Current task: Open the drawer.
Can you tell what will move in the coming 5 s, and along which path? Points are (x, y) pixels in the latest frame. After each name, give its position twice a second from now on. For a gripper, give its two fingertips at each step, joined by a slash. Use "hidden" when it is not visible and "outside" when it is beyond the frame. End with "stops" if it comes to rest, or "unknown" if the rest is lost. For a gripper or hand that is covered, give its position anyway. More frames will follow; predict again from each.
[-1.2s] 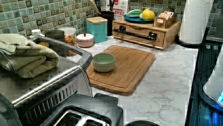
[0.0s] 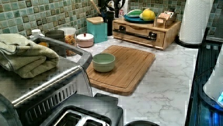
wooden drawer with black handle: (144, 32) (144, 32) (144, 32) (144, 32) (144, 32) (144, 32) (144, 32) (144, 32) (144, 32) (142, 33) (138, 35)
black robot gripper: (105, 22)/(117, 18) (114, 26)/(124, 20) (120, 29)/(129, 23) (121, 31)/(130, 26) (121, 31)/(130, 26) (123, 34)/(131, 28) (126, 38)/(134, 32) (128, 45)/(136, 38) (126, 48)/(135, 42) (123, 48)/(133, 43) (115, 52)/(126, 46)

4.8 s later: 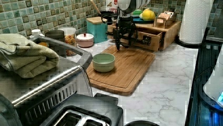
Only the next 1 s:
wooden drawer with black handle: (140, 34) (135, 37) (131, 39)
black robot gripper: (118, 50)/(129, 44) (111, 53)/(123, 47) (105, 55)/(118, 50)

